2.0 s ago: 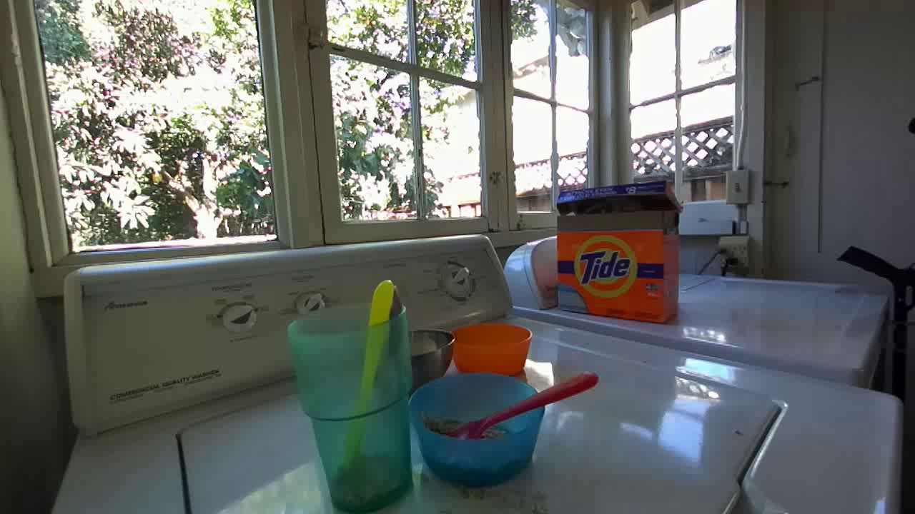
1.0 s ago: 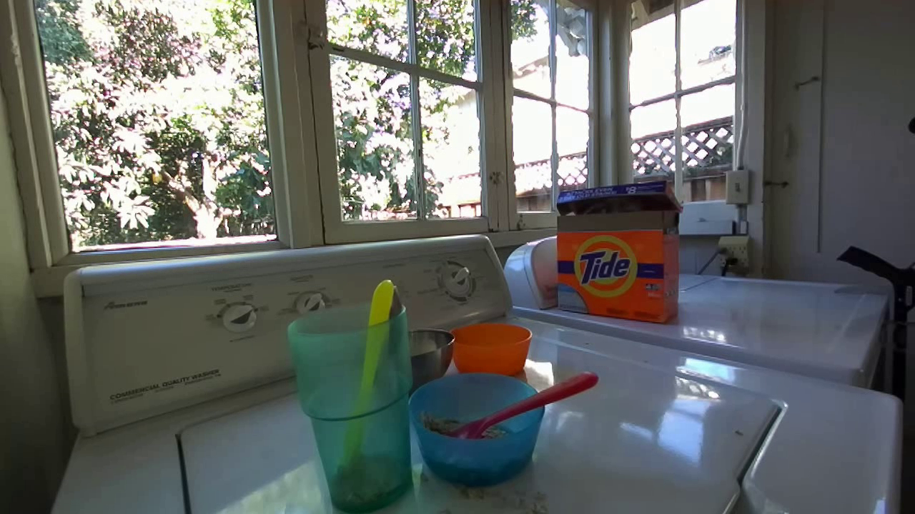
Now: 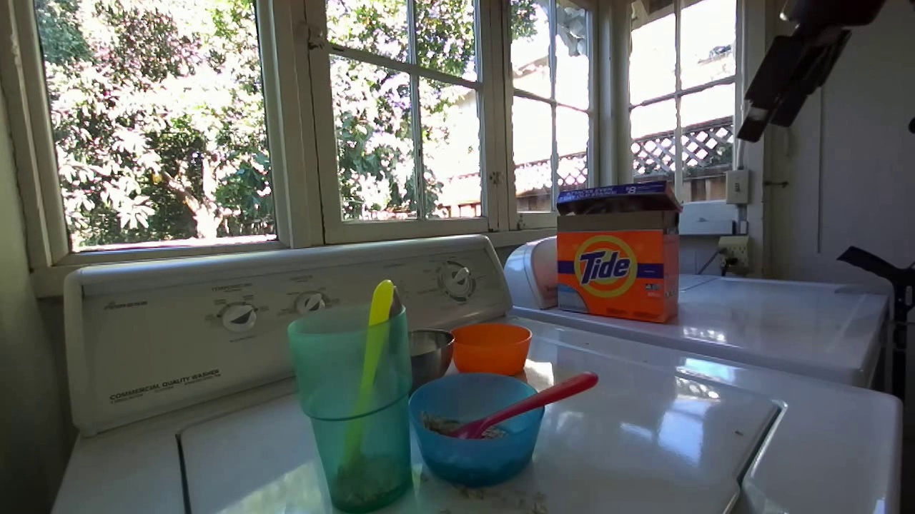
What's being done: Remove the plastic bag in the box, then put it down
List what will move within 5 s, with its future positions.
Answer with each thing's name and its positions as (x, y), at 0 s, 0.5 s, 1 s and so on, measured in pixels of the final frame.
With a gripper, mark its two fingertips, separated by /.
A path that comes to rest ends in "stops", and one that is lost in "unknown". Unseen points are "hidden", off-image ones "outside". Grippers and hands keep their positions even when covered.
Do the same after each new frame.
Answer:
gripper: (777, 126)/(747, 141) (734, 144)/(698, 166) (724, 128)/(686, 152) (687, 130)/(653, 160) (661, 166)/(628, 198) (654, 165)/(621, 195) (627, 177)/(596, 206) (629, 165)/(598, 193) (641, 146)/(609, 175) (672, 150)/(639, 181) (684, 165)/(652, 197)

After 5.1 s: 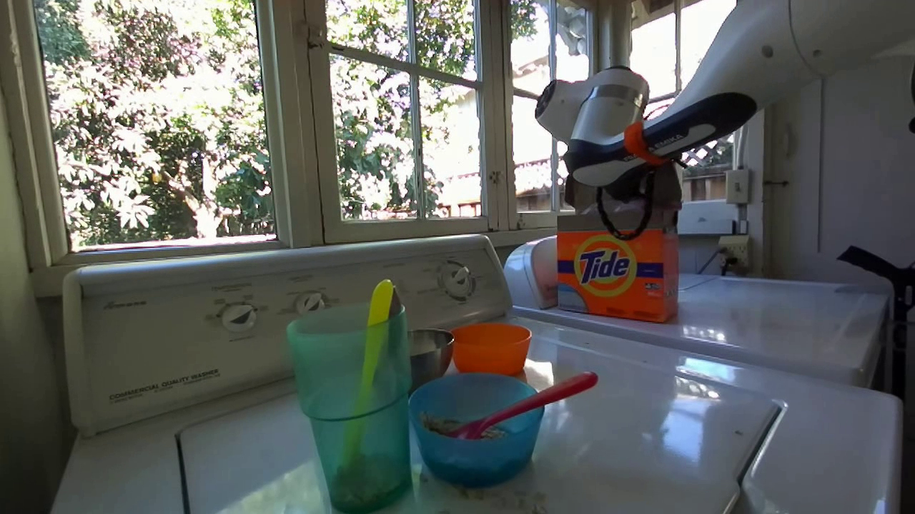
orange Tide box: (619, 246) (620, 254) (620, 266) stops
gripper: (682, 164)/(649, 196) (648, 143)/(614, 168) (629, 162)/(596, 178) (624, 164)/(595, 177) (656, 167)/(639, 185) (656, 186)/(645, 200) (661, 198)/(647, 209) (655, 202)/(641, 214) (658, 213)/(643, 223) (650, 223)/(643, 226) (640, 217)/(640, 217)

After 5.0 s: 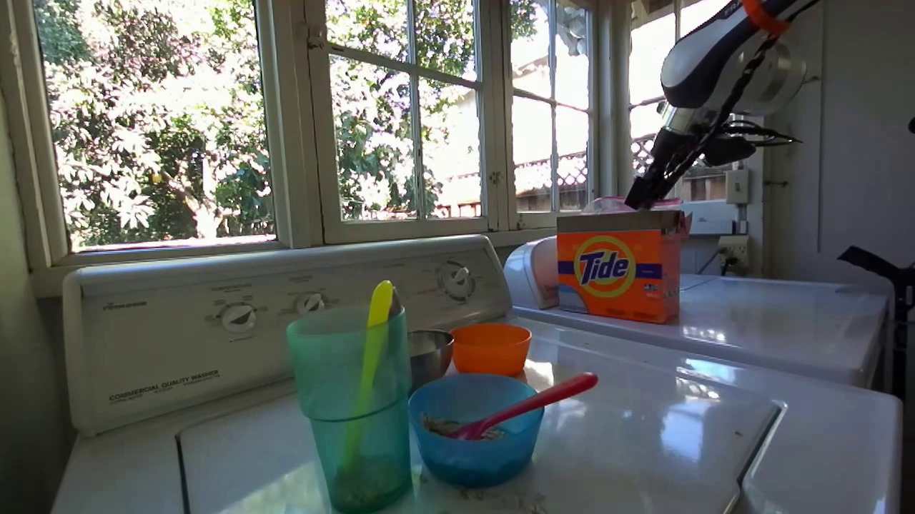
clear plastic zip bag: (623, 251) (621, 238) (618, 221) (617, 198) (617, 175) (616, 151) (610, 129) (599, 106) (602, 108) stops
gripper: (640, 217)/(640, 217) (628, 199)/(628, 199) (620, 183)/(620, 183) (616, 155)/(616, 155) (615, 128)/(615, 128) (614, 103)/(614, 103) (610, 76)/(610, 76) (602, 43)/(602, 43) (604, 32)/(604, 32) (607, 44)/(607, 44) (606, 47)/(606, 47)

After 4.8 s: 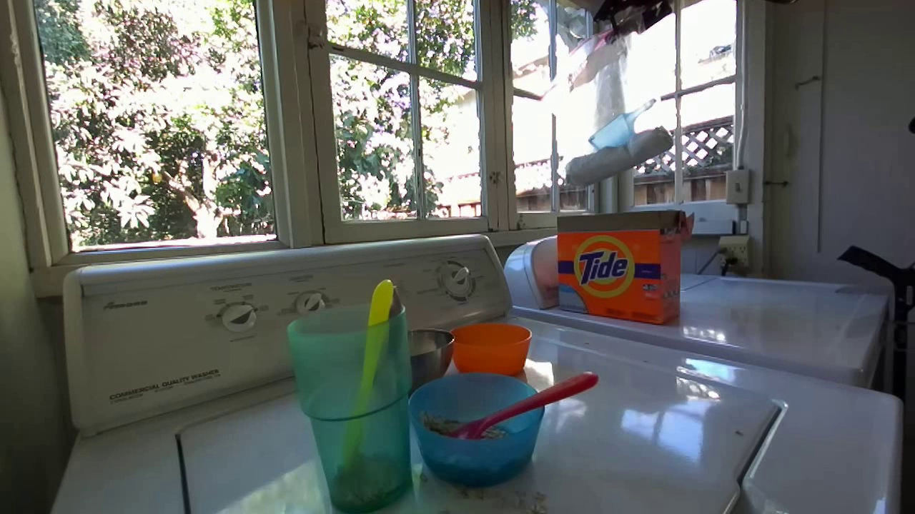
clear plastic zip bag: (608, 111) (603, 119) (593, 138) (580, 175) (575, 201) (570, 228) (568, 240) (567, 249) (565, 263) (559, 283) (561, 264)
gripper: (607, 45)/(606, 45) (600, 53)/(600, 53) (588, 68)/(588, 68) (579, 112)/(579, 112) (572, 157)/(572, 157) (567, 157)/(566, 157) (568, 166)/(568, 166) (565, 174)/(564, 174) (559, 187)/(559, 187) (567, 222)/(567, 222) (558, 182)/(557, 182)

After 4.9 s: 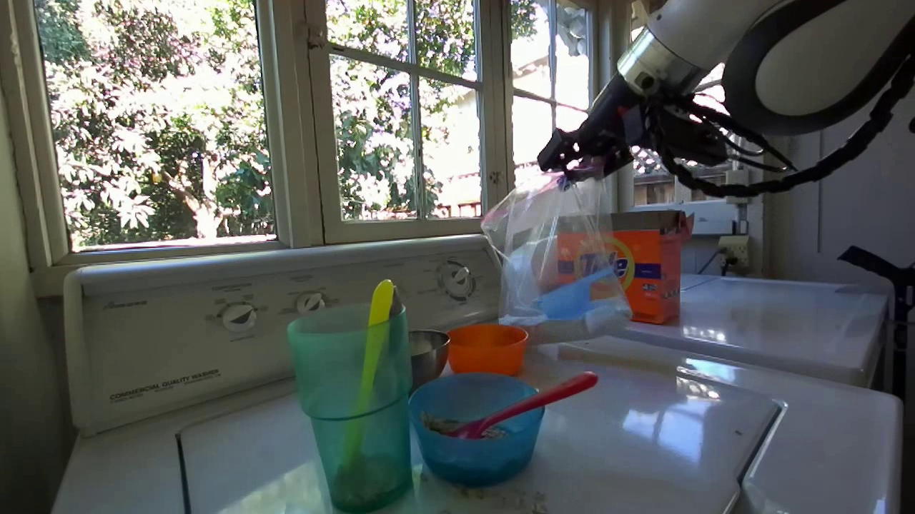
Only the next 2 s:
clear plastic zip bag: (560, 261) (562, 283) (565, 306) (565, 309) (566, 294)
gripper: (558, 189)/(558, 189) (559, 194)/(559, 194) (565, 248)/(565, 248) (572, 241)/(563, 240) (588, 159)/(553, 148)

